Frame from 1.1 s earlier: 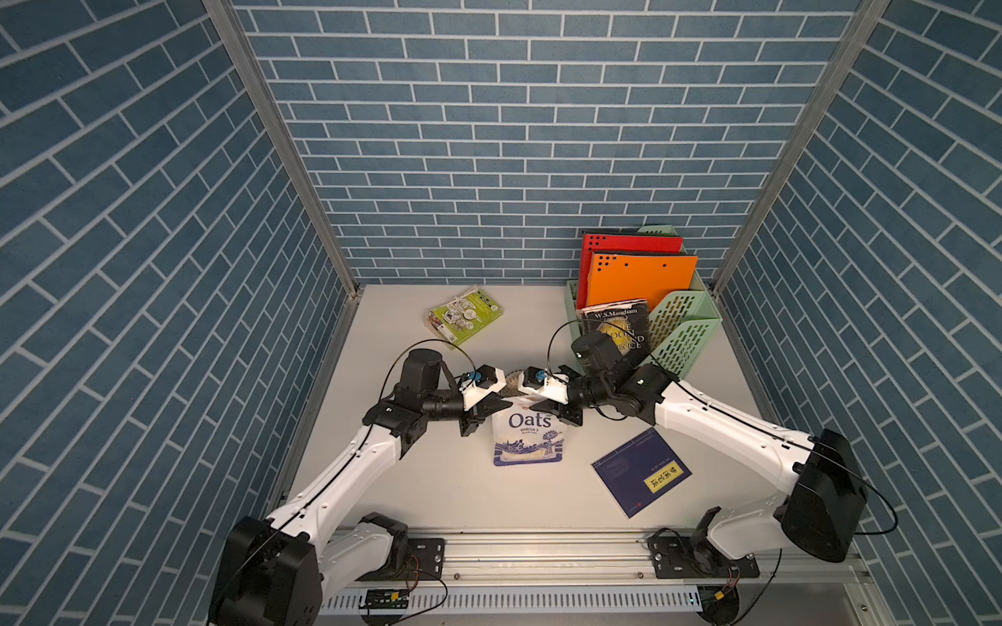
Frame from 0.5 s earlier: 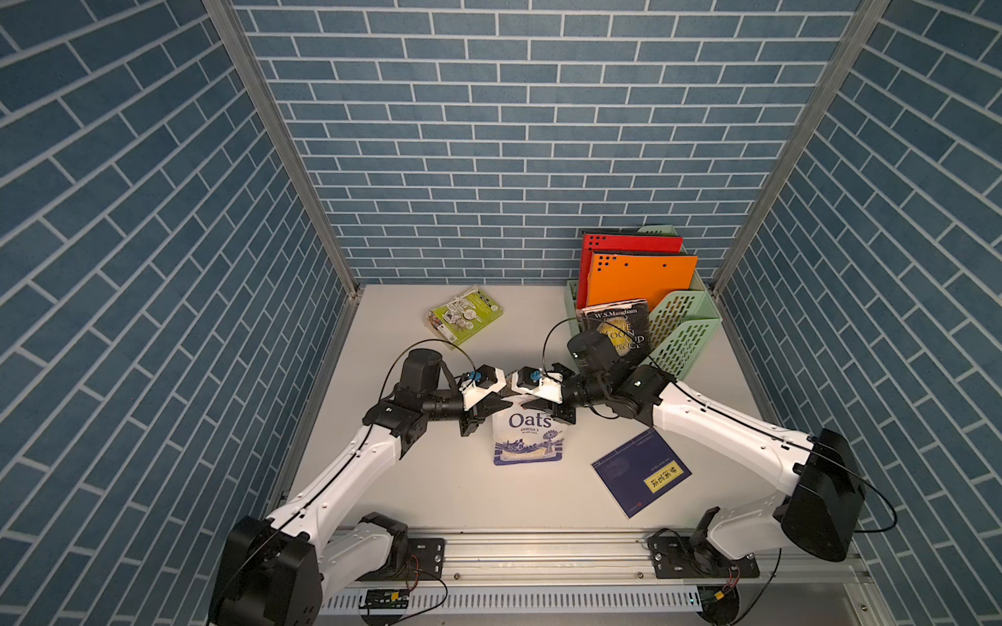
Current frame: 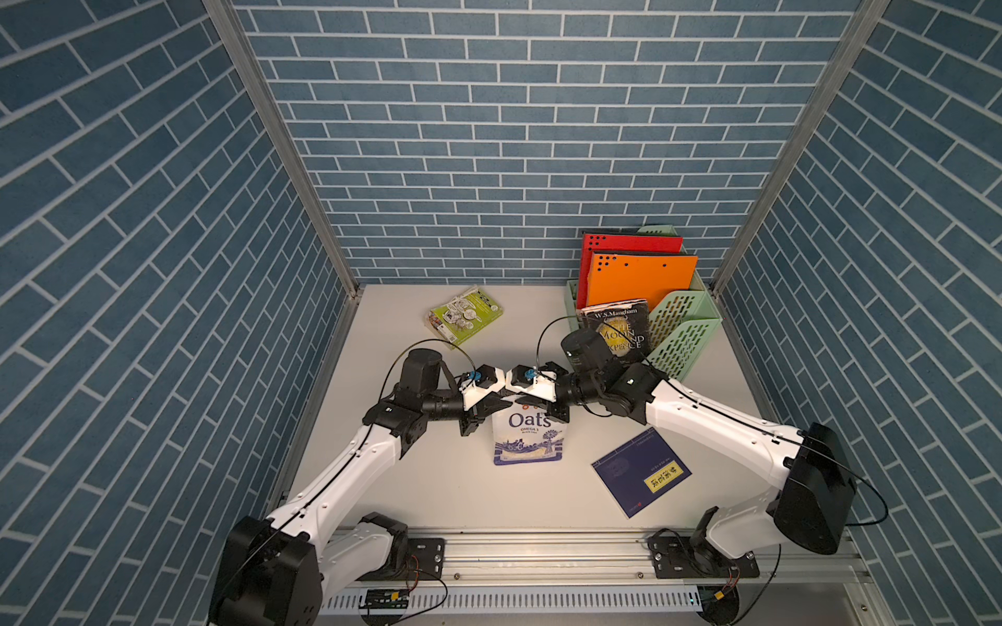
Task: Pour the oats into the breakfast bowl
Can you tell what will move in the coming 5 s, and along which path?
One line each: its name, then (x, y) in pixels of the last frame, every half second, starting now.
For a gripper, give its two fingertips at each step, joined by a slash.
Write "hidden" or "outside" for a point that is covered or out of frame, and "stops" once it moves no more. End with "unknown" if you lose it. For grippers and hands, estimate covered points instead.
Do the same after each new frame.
white and purple oats bag: (528, 429) (528, 429) (529, 428) (529, 427) (531, 426) (531, 426) (532, 426) (537, 423) (563, 411) (584, 399) (584, 391)
robot's left gripper: (511, 403)/(512, 404) (511, 403)/(512, 404) (512, 403)/(512, 404) (512, 403)/(512, 405) (512, 403)/(512, 405) (510, 397)/(512, 408) (509, 399)/(509, 400) (507, 393)/(509, 403) (487, 365)/(505, 401) (440, 332)/(480, 358) (409, 329)/(456, 344)
robot's right gripper: (517, 402)/(517, 399) (521, 403)/(521, 398) (533, 400)/(533, 399) (548, 395)/(549, 393) (556, 398)/(557, 393) (562, 396)/(562, 396) (563, 397)/(563, 395) (541, 402)/(541, 389) (566, 398)/(566, 397) (591, 373)/(592, 372) (583, 363)/(593, 348)

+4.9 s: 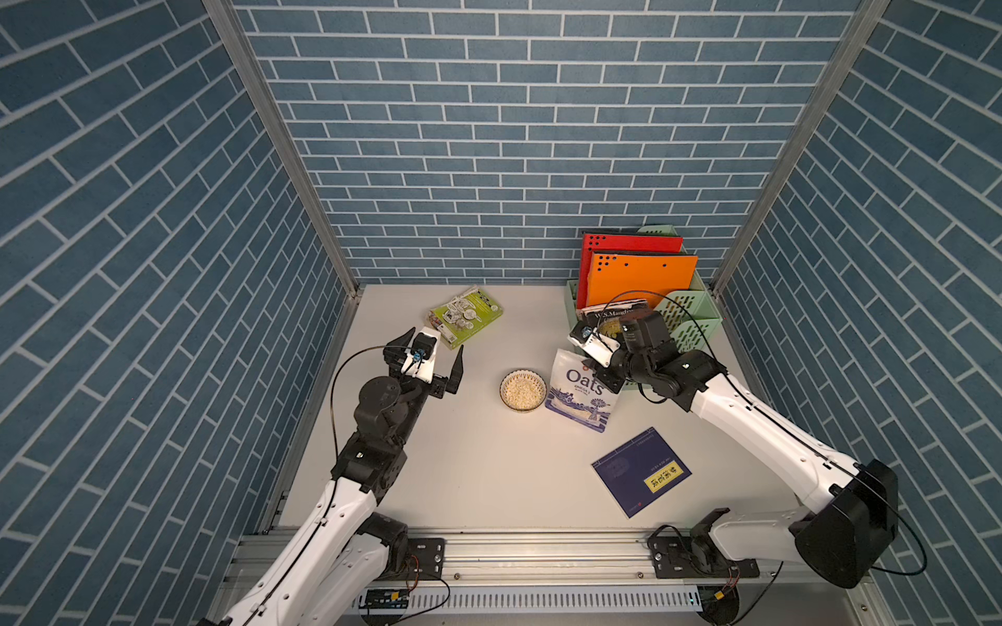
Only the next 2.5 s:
robot's left gripper: (416, 330)/(461, 347) (377, 332)/(429, 334) (364, 347)/(415, 339) (359, 361)/(407, 347) (347, 370)/(390, 351) (366, 381)/(407, 371)
robot's right gripper: (584, 363)/(590, 353) (632, 339)/(666, 319) (684, 378)/(727, 381) (677, 386)/(718, 392) (667, 380)/(707, 383) (664, 365)/(704, 367)

